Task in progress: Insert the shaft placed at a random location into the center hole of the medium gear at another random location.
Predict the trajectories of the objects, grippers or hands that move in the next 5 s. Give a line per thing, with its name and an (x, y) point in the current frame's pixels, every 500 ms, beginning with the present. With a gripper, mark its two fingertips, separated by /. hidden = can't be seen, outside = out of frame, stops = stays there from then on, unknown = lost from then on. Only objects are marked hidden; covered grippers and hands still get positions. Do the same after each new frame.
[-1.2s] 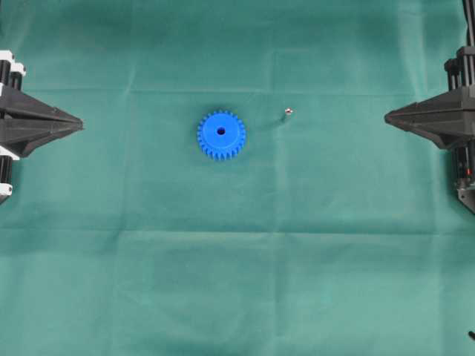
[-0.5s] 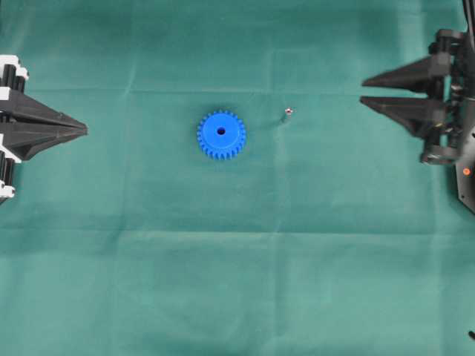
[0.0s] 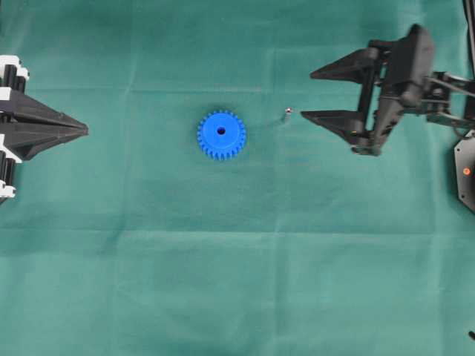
small metal shaft: (287, 115) (287, 115) (287, 115) (287, 114) (288, 106) (287, 100) (268, 105) (235, 115) (223, 119) (222, 123) (220, 122)
right gripper: (310, 75)/(301, 113) (293, 88)/(283, 123) (289, 95)/(281, 123) (286, 104)/(283, 115) (288, 97)/(285, 105) (287, 90)/(285, 98) (268, 96)/(266, 105) (234, 106)/(232, 115) (222, 110)/(220, 119) (221, 114)/(219, 124) (219, 113)/(216, 122)

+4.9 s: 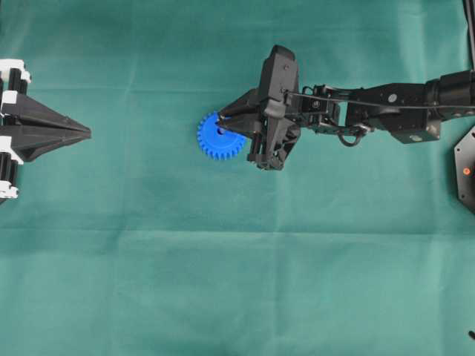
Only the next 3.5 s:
small metal shaft: (220, 123) (220, 118) (221, 123) (221, 127) (221, 130) stops
right gripper: (219, 113)/(217, 123) (217, 108)/(215, 117) (219, 114)/(216, 123) (219, 118)/(216, 127) (218, 122)/(216, 130) (218, 125)/(216, 133) (219, 124)/(215, 137) (220, 117)/(212, 149)

